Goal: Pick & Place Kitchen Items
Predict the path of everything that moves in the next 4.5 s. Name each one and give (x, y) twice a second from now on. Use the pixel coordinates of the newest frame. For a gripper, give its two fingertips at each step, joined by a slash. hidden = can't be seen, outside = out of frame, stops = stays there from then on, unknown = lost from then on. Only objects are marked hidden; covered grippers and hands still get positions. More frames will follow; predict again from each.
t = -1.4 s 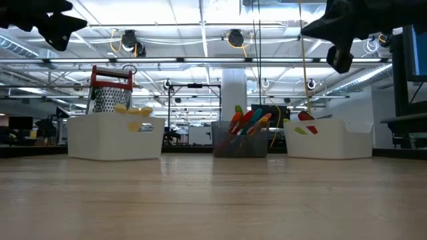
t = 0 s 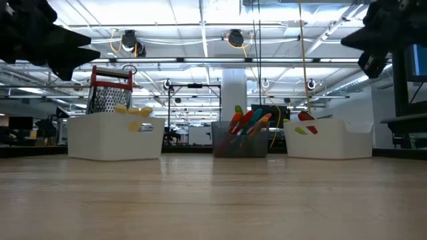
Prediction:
robot's left gripper: (99, 53)/(90, 40) (102, 58)/(97, 49) (102, 62)/(97, 53) (102, 69)/(100, 63) stops
robot's right gripper: (341, 43)/(341, 43) (336, 60)/(336, 60) (332, 81)/(332, 81) (332, 85)/(332, 85) (328, 53)/(328, 53) stops

